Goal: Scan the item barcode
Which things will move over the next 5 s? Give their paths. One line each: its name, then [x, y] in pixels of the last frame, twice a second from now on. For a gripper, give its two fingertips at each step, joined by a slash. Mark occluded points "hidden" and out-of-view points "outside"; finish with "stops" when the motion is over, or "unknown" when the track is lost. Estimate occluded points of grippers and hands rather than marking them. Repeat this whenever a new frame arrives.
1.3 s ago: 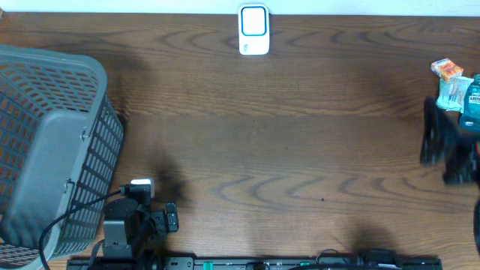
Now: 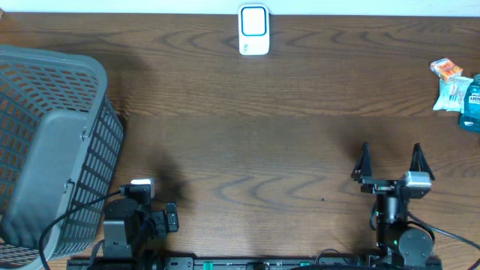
robot's left gripper: [136, 202]/[173, 200] [136, 202]/[173, 200] [136, 202]/[173, 200] [136, 201]/[173, 200] [124, 144]/[167, 146] [126, 152]/[166, 151] [125, 154]/[165, 153] stops
robot's right gripper: [368, 142]/[414, 145] [374, 149]/[416, 159] stops

